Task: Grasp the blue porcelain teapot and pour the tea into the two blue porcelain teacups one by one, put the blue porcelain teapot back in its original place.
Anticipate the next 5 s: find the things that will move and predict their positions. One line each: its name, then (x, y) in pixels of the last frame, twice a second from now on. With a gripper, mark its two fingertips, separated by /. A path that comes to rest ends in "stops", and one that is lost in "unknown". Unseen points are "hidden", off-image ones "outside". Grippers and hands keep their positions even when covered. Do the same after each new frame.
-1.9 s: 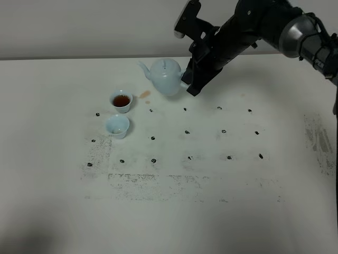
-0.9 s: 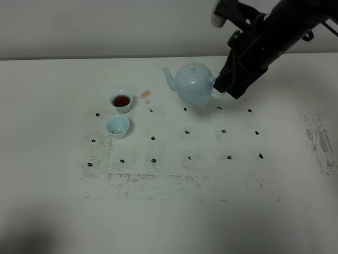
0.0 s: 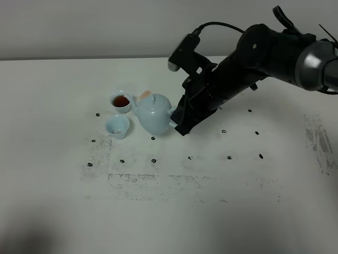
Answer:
pale blue porcelain teapot: (154, 113) (153, 110) (151, 110) (145, 113) (147, 107) (142, 106) (142, 105) (143, 104) (141, 103) (142, 101) (143, 100)
black robot gripper: (171, 118)/(173, 115) (169, 112)/(171, 109) (167, 109)/(169, 106) (160, 109)/(162, 106) (161, 101)/(162, 98) (156, 98)/(157, 95) (156, 96)/(157, 93) (155, 94)/(156, 91) (153, 92)/(154, 89) (154, 90)/(155, 87) (155, 89)/(156, 86)

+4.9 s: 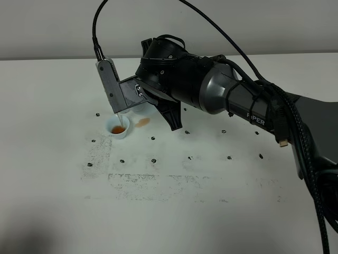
black robot gripper: (155, 89)/(156, 86) (155, 89)/(156, 85) (156, 87)/(157, 84) (154, 87)/(155, 84) (152, 88)/(153, 85) (152, 88)/(153, 85) (152, 88)/(153, 85) (151, 88)/(152, 85) (149, 88)/(150, 85) (147, 88)/(148, 85) (152, 94)/(153, 91)

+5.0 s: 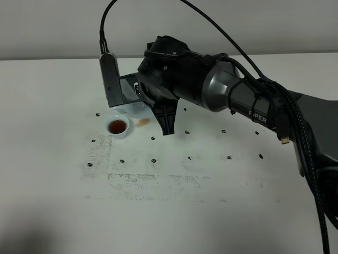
pale blue porcelain teapot: (139, 102) (150, 88) (153, 93) (156, 97) (160, 102) (198, 75) (213, 66) (214, 65) (214, 67) (229, 66) (245, 72)
black robot gripper: (152, 94)/(153, 91) (164, 88)/(167, 84) (168, 94)/(170, 91) (172, 101)/(174, 98) (175, 108)/(178, 105) (212, 83)/(215, 79) (226, 75)/(229, 71) (227, 74)/(230, 71) (228, 76)/(231, 72) (242, 74)/(245, 71) (259, 80)/(262, 76)

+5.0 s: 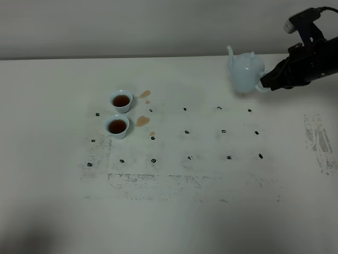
pale blue porcelain teapot: (247, 72) (251, 81) (255, 89) (254, 95) (253, 98) (252, 98) (251, 100) stops
black robot gripper: (260, 80)/(264, 77) (264, 90)/(267, 86) (267, 99)/(270, 96) (265, 105)/(268, 102) (264, 107)/(267, 104) (263, 108)/(266, 105) (261, 110)/(267, 105) (258, 108)/(276, 96) (262, 87)/(280, 74) (275, 47)/(290, 30) (300, 59)/(324, 56)

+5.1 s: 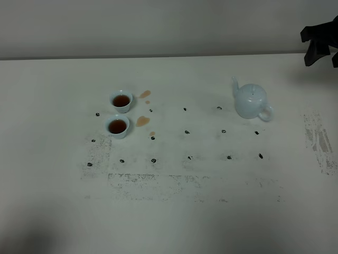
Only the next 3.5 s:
black robot gripper: (306, 65)/(334, 66) (324, 98)/(337, 99) outside outside outside outside outside outside

